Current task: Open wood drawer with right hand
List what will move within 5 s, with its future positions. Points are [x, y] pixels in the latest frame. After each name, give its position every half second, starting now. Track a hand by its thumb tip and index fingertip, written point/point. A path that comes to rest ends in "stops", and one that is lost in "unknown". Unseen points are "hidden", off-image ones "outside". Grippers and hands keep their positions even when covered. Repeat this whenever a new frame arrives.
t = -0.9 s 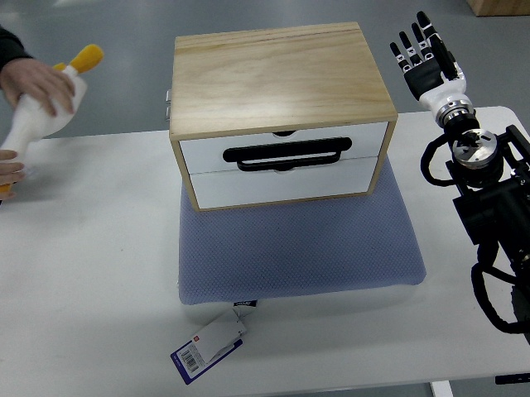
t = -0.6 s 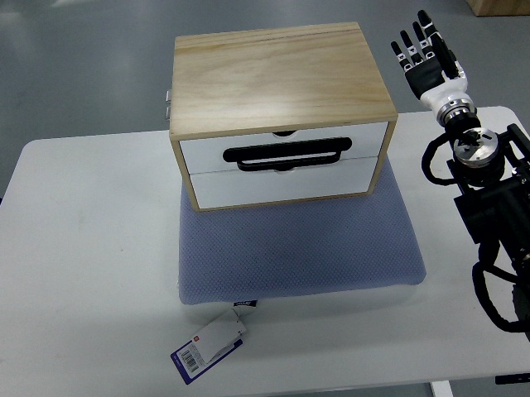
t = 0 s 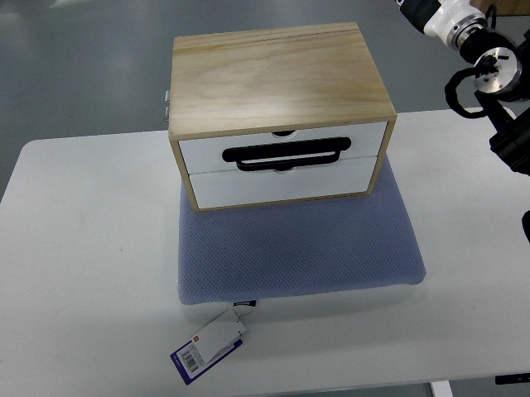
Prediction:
white-fronted wooden drawer with black handle: [284, 148] [284, 148] [284, 148] [284, 148] [284, 148] [284, 148] [284, 149] [284, 155] [285, 163] [288, 171] [290, 177]
right robot hand: outside outside [256, 134]/[207, 74] [260, 172]/[224, 117] [271, 196]/[244, 145] [285, 202]/[260, 150] [302, 207]/[275, 158] [308, 219]/[276, 172] [313, 234]/[277, 189] [319, 251]/[277, 208] [328, 264]/[277, 223]

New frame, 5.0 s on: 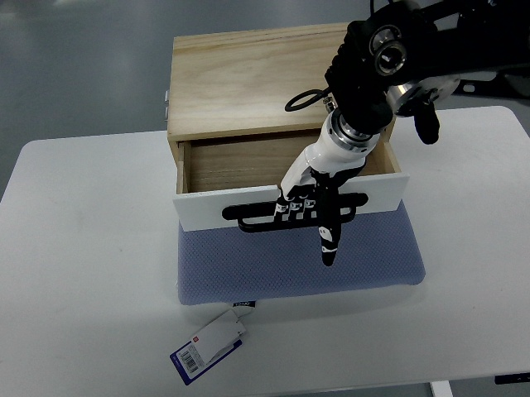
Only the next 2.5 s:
robot's right hand: [307, 250] [307, 250] [308, 236] [259, 112] outside outside

